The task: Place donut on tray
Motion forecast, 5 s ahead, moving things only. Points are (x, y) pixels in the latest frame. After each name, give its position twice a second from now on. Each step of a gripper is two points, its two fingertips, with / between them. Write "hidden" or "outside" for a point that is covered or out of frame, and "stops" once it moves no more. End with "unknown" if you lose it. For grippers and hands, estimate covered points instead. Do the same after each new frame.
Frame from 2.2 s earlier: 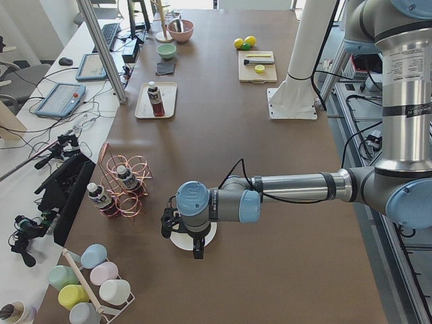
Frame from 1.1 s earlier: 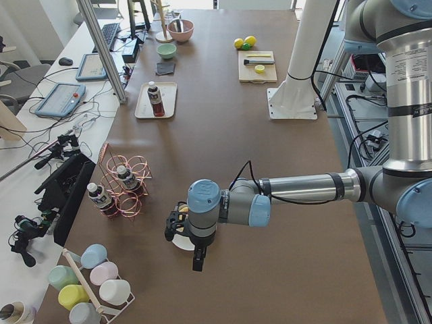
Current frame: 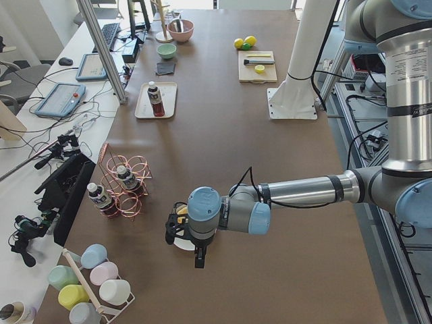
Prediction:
robot's left gripper: (199, 262)/(201, 236) (195, 244)/(198, 219) (190, 237)/(197, 213) (178, 244)/(186, 221) (177, 246)/(184, 224) (179, 251)/(187, 230) (181, 254)/(188, 233) (181, 259)/(188, 238) (179, 256)/(183, 242) (180, 255)/(183, 245) (181, 251)/(183, 243)

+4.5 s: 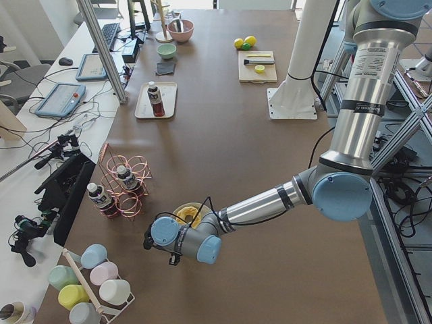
round cream plate: (193, 227) (192, 224) (191, 221) (190, 218) (186, 192) (187, 166) (193, 143) (198, 119) (201, 97) (204, 78) (205, 72)
golden donut: (188, 217) (187, 215) (187, 213) (186, 211) (180, 186) (182, 162) (189, 139) (194, 117) (198, 96) (201, 78) (203, 72)
robot's left gripper: (180, 254)/(183, 245) (181, 251)/(183, 243) (182, 250)/(183, 244) (183, 241)/(183, 240) (180, 218)/(180, 217) (184, 186)/(184, 186) (194, 158)/(194, 158) (202, 132)/(202, 131) (209, 102)/(209, 102) (212, 89)/(212, 89) (214, 84)/(214, 83)
robot's right gripper: (212, 9)/(211, 5) (212, 9)/(211, 5) (212, 9)/(211, 5) (212, 9)/(211, 5) (211, 8)/(211, 5) (209, 11)/(209, 7) (204, 21)/(206, 17) (199, 41)/(204, 38) (205, 55)/(209, 53) (211, 60)/(216, 58) (214, 65)/(219, 62)

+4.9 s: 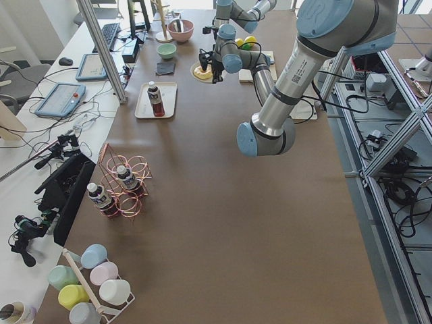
round cream plate: (205, 72) (206, 72) (206, 72) (205, 71) (199, 68) (188, 68) (168, 76) (157, 85) (155, 92) (154, 95) (154, 95)
golden donut: (203, 72) (203, 72) (203, 71) (202, 71) (197, 70) (186, 71) (164, 79) (153, 87) (151, 95) (150, 99) (150, 99)
robot's left gripper: (214, 84)/(214, 84) (214, 83)/(214, 83) (216, 84)/(216, 84) (218, 87)/(218, 84) (216, 99)/(216, 86) (209, 114)/(211, 100) (207, 125)/(210, 110) (207, 125)/(210, 110) (207, 125)/(210, 110) (207, 125)/(209, 110) (205, 131)/(208, 116)
robot's right gripper: (214, 64)/(219, 62) (215, 66)/(218, 65) (217, 66)/(217, 66) (217, 65)/(217, 65) (216, 64)/(216, 64) (202, 64)/(202, 64) (180, 74)/(180, 74) (168, 84)/(168, 84) (166, 88)/(166, 88) (163, 85)/(172, 85) (171, 68)/(181, 66)

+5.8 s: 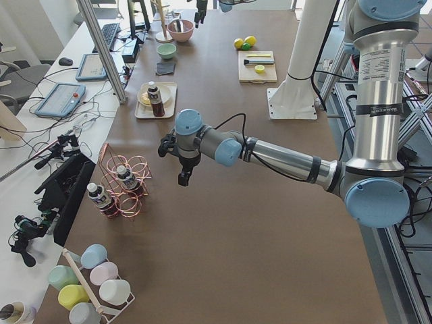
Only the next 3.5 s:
robot's left gripper: (186, 183)/(195, 165) (179, 211)/(189, 190) (182, 229)/(192, 206) (183, 237)/(192, 213) (183, 242)/(192, 218) (183, 244)/(191, 220) stops
robot's right gripper: (194, 29)/(199, 25) (202, 10)/(203, 3) (204, 5)/outside stops

